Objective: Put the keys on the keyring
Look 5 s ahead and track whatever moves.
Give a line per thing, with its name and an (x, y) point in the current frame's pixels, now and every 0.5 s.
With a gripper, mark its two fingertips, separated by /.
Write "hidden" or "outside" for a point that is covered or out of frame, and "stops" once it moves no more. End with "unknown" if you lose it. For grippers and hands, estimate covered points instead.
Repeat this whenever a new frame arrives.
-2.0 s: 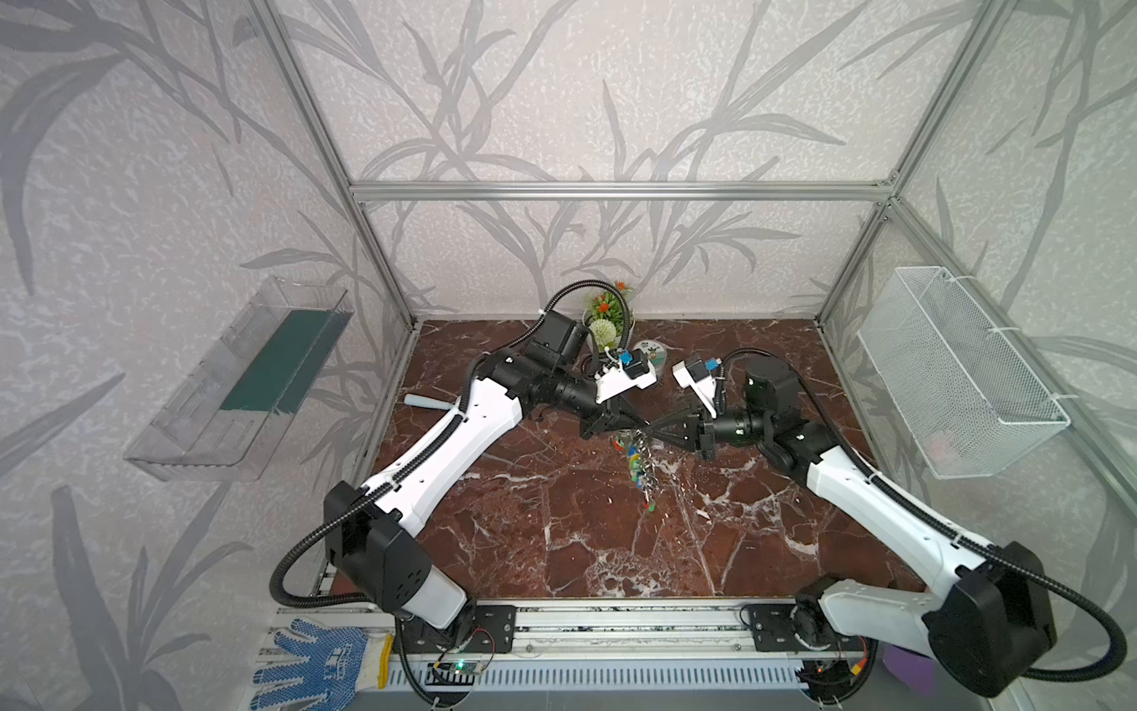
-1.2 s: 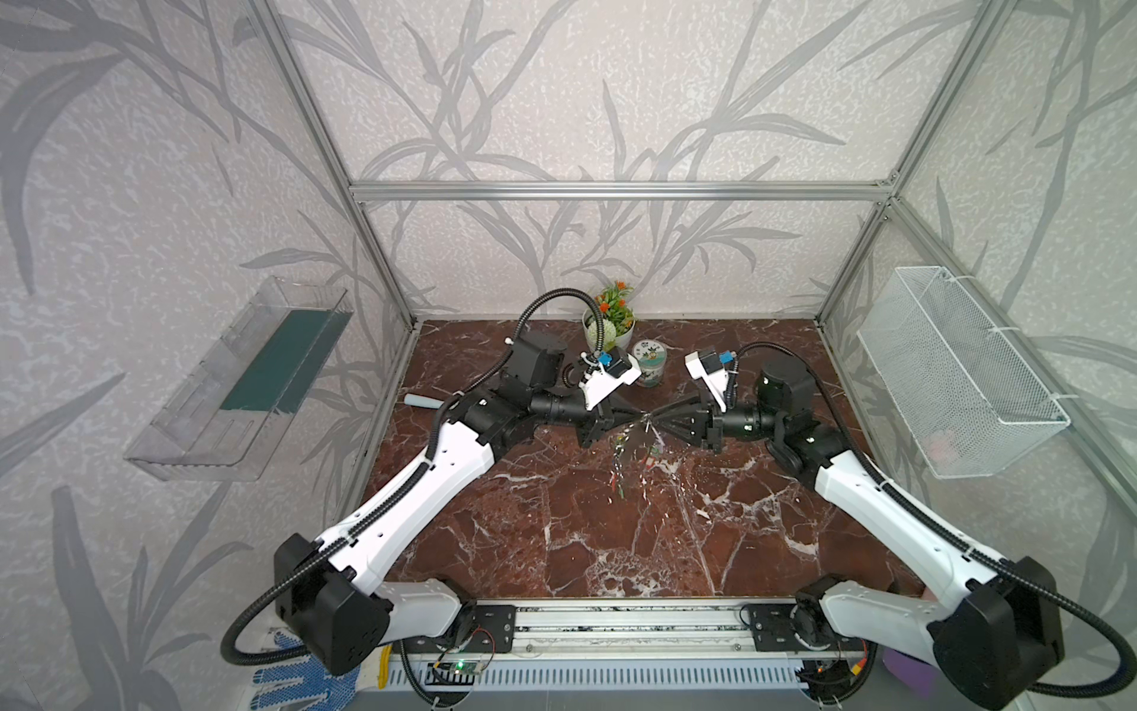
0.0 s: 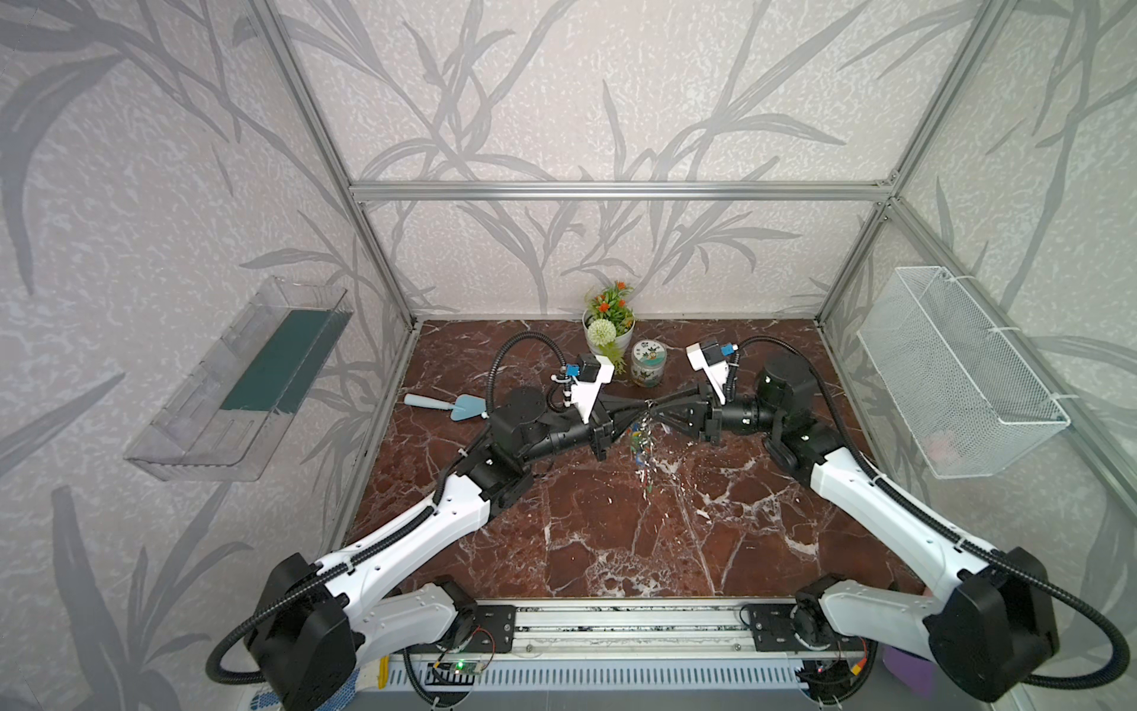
left gripper: (648, 403)/(647, 407) (647, 398)/(645, 402) (647, 394)/(645, 397) (648, 391)/(646, 395) (650, 391)/(648, 395) (650, 391)/(648, 395) (633, 390)/(636, 402) (621, 391)/(626, 408) (622, 398)/(628, 413) (629, 404)/(632, 415) (637, 410)/(637, 418)

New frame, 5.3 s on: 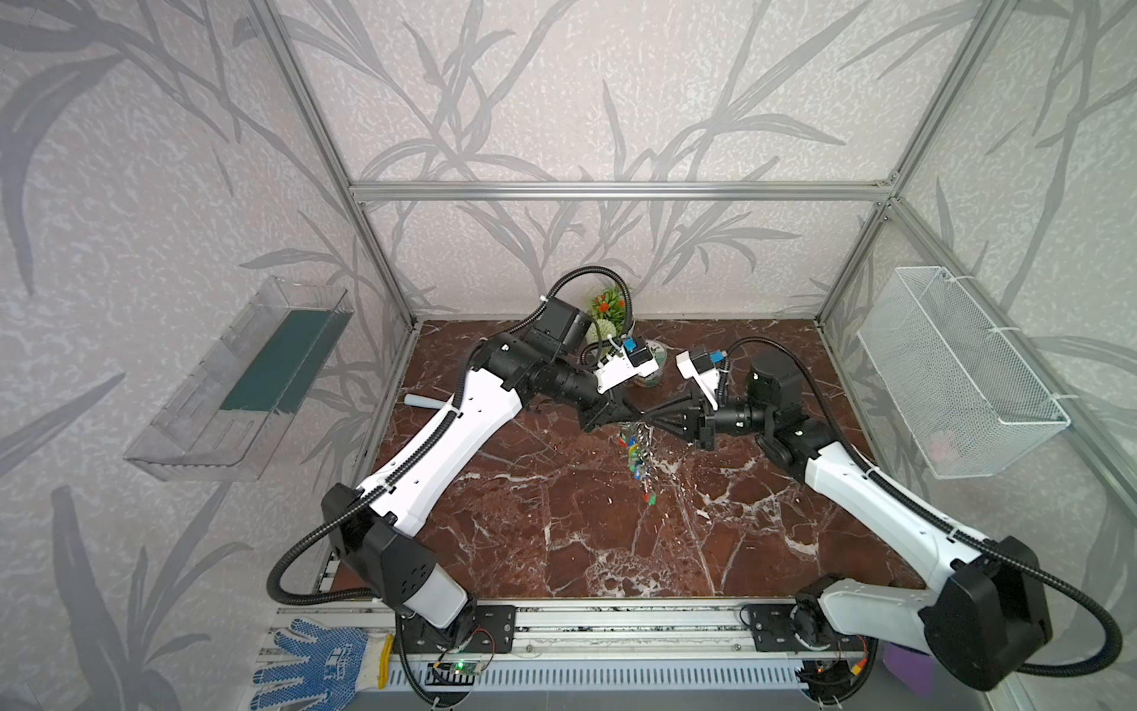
metal keyring plate with tagged keys: (638, 457) (636, 458) (646, 448) (650, 440) (648, 439) (643, 438) (636, 439) (631, 435) (632, 432) (643, 432) (657, 435)
left gripper: (641, 414)/(640, 419) (640, 416)/(638, 419) (644, 407)/(642, 411) (645, 396)/(643, 401) stops
right gripper: (643, 414)/(643, 418) (663, 396)/(663, 411) (656, 397)/(656, 410) (654, 398)/(654, 406) (653, 397)/(653, 409) (652, 399)/(651, 415) (652, 404)/(648, 418) (652, 405)/(648, 418) (654, 403)/(652, 415) (661, 398)/(661, 409) (666, 393)/(664, 405)

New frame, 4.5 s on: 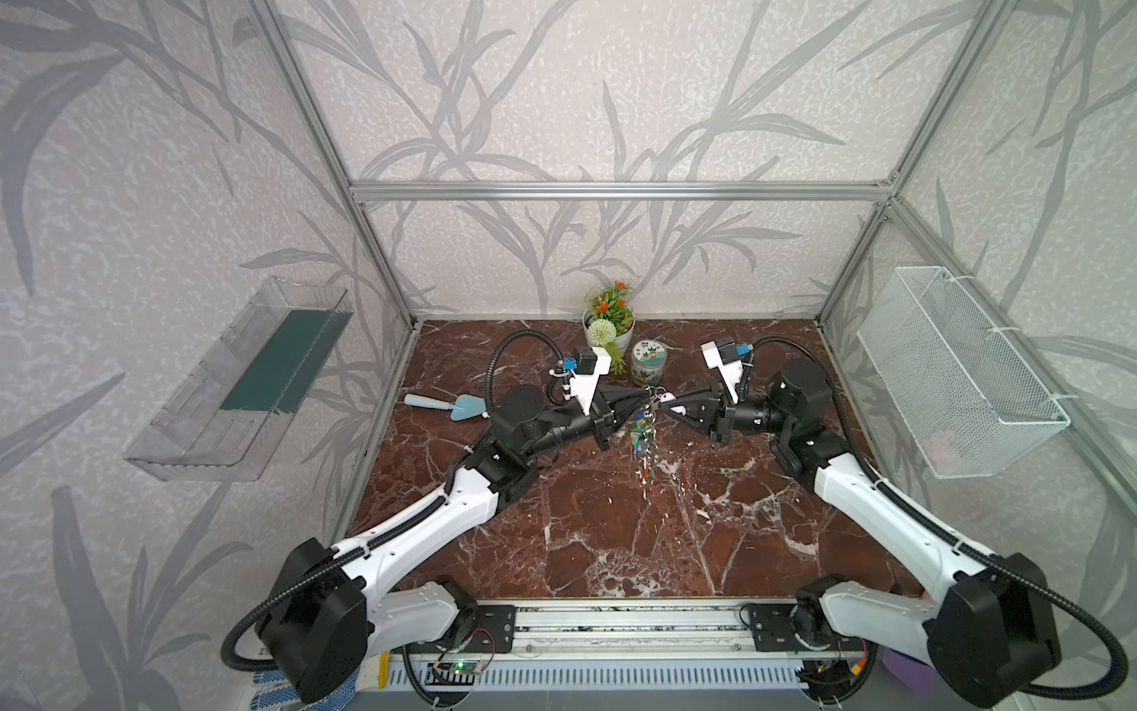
metal keyring plate with tagged keys: (643, 432) (657, 435) (661, 432) (661, 436) (650, 437) (641, 439) (640, 444) (641, 453) stops
left gripper: (652, 391)/(650, 396) (652, 393)/(650, 396) (654, 393)/(652, 396) (654, 393)/(652, 396) (653, 393)/(651, 396) (637, 389)/(638, 396) (619, 388)/(624, 402) (629, 404)/(632, 417) (638, 414)/(638, 420) stops
right gripper: (661, 398)/(661, 409) (666, 393)/(664, 405) (663, 380)/(663, 396) (652, 385)/(657, 397) (651, 389)/(654, 398) (650, 395)/(651, 402) (648, 405)/(648, 411) (642, 414)/(642, 419) stops

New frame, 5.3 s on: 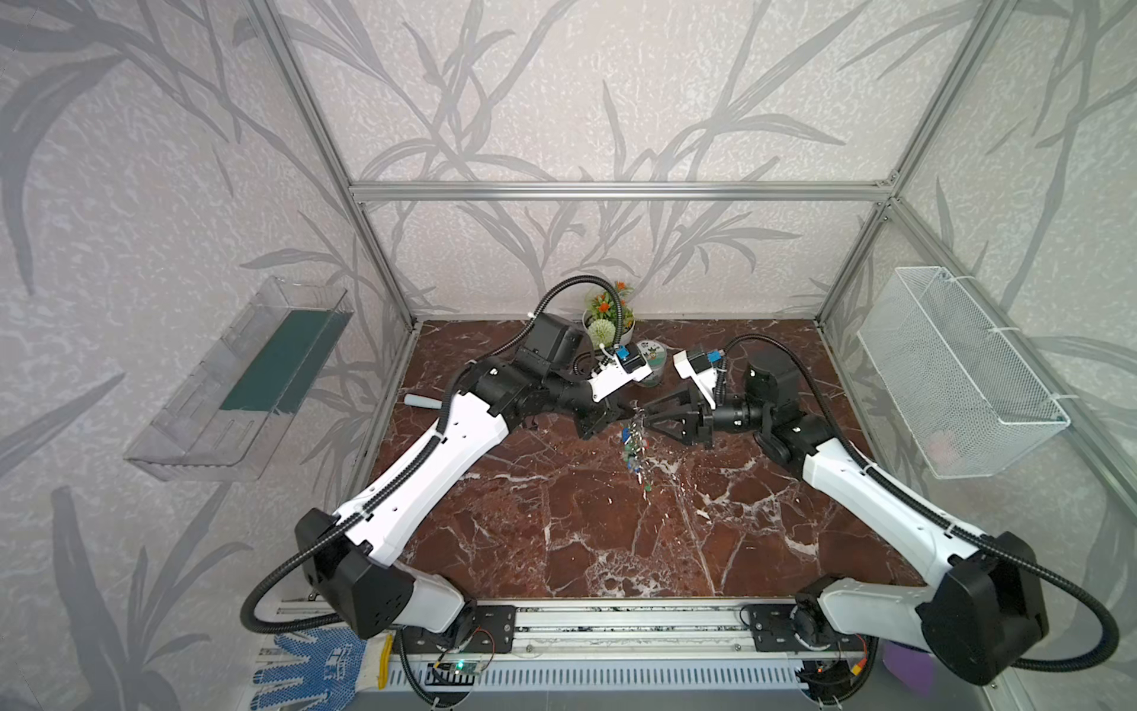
metal keyring plate with tagged keys: (634, 451) (641, 443) (648, 434) (646, 428) (642, 425) (645, 423) (645, 427) (642, 434) (646, 433) (642, 435) (638, 442)
left gripper: (636, 411)/(634, 414) (636, 402)/(634, 407) (636, 394)/(634, 399) (635, 388)/(633, 393) (634, 386)/(632, 391) (633, 397)/(631, 403) (633, 406)/(631, 410) stops
right gripper: (645, 407)/(643, 425) (646, 398)/(647, 414) (648, 389)/(650, 404) (654, 384)/(657, 398) (659, 383)/(663, 397) (652, 389)/(654, 398) (648, 394)/(649, 399) (646, 399)/(646, 404) (648, 399)/(648, 404) stops

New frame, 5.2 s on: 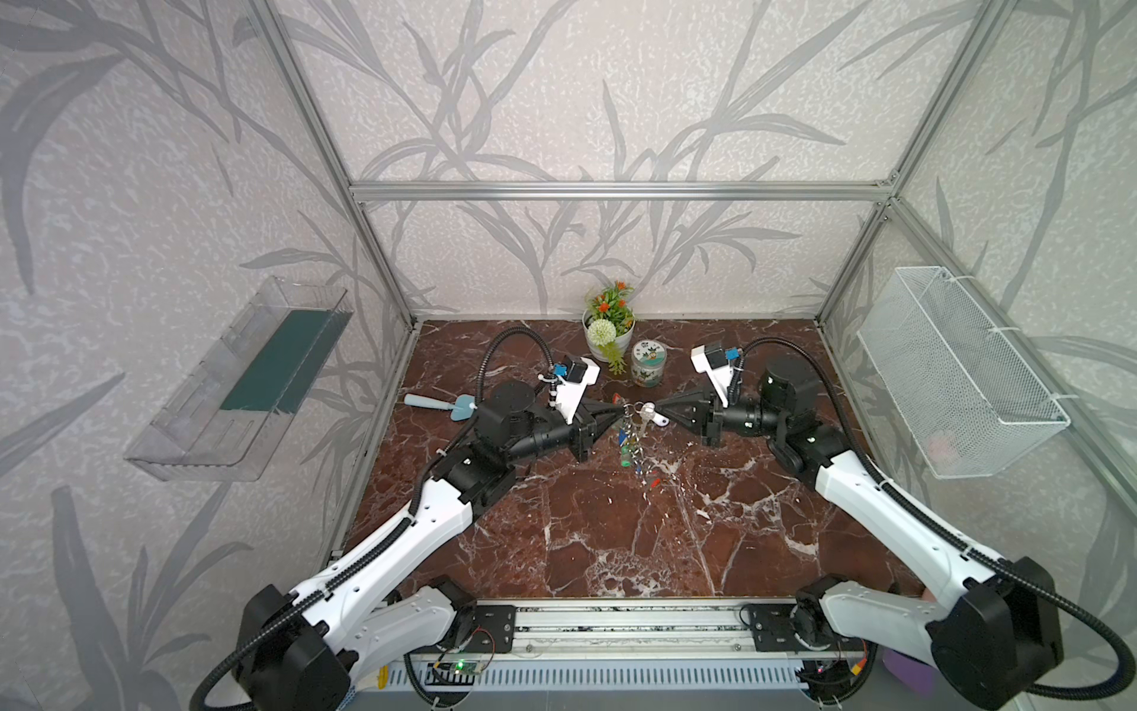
metal keyring plate with tagged keys: (636, 444) (641, 449) (652, 444) (652, 444) (652, 444) (660, 449) (693, 470) (694, 471) (684, 466) (657, 451) (659, 451)
left gripper: (625, 407)/(624, 412) (606, 394)/(607, 401) (599, 396)/(611, 411) (608, 421)/(615, 426) (607, 428)/(616, 436) (605, 424)/(614, 430) (602, 422)/(611, 429) (600, 423)/(609, 430) (597, 422)/(606, 428) (588, 416)/(595, 419) (524, 411)/(533, 414)
right gripper: (654, 403)/(654, 411) (671, 394)/(670, 403) (675, 391)/(670, 403) (677, 415)/(679, 424) (652, 434)/(650, 445) (661, 444)/(656, 458) (714, 444)/(710, 457) (695, 431)/(690, 443) (671, 431)/(669, 444) (657, 419)/(654, 434) (739, 414)/(734, 435)

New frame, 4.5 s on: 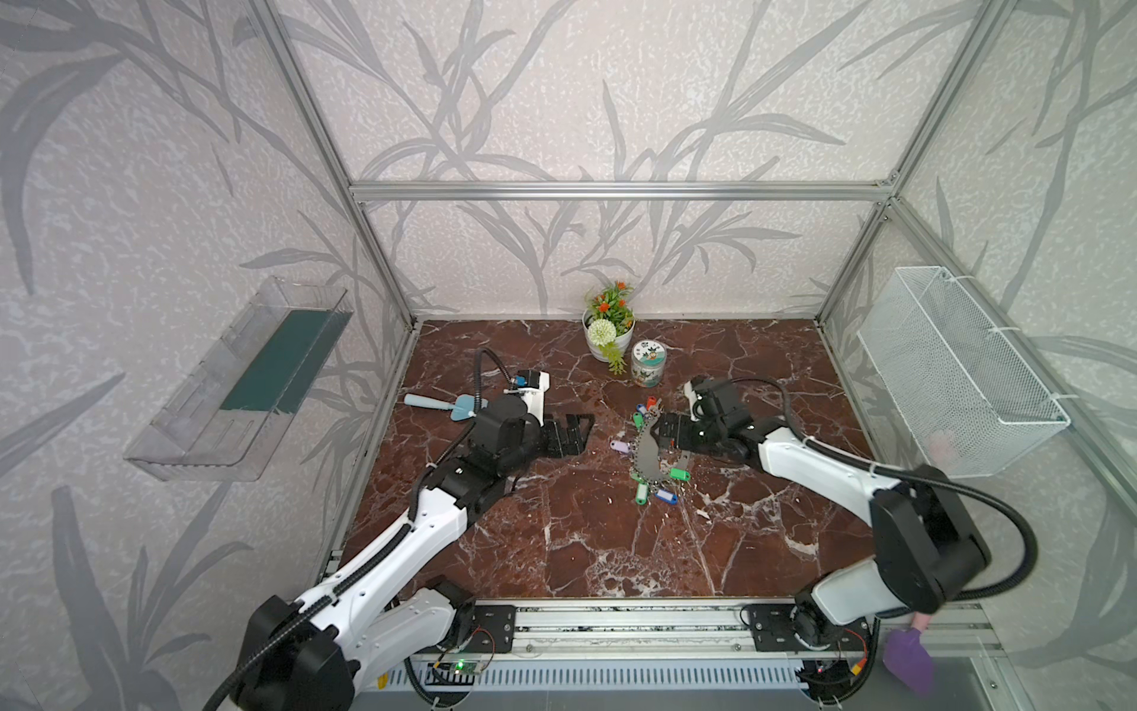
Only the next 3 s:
left gripper: (588, 416)/(595, 419) (524, 411)/(533, 414) (494, 403)/(512, 409) (483, 412)/(503, 418) stops
right gripper: (657, 419)/(654, 434) (739, 414)/(734, 435) (757, 435)/(751, 451) (760, 427)/(753, 443) (734, 419)/(730, 439) (725, 425)/(721, 444) (725, 425)/(721, 444)

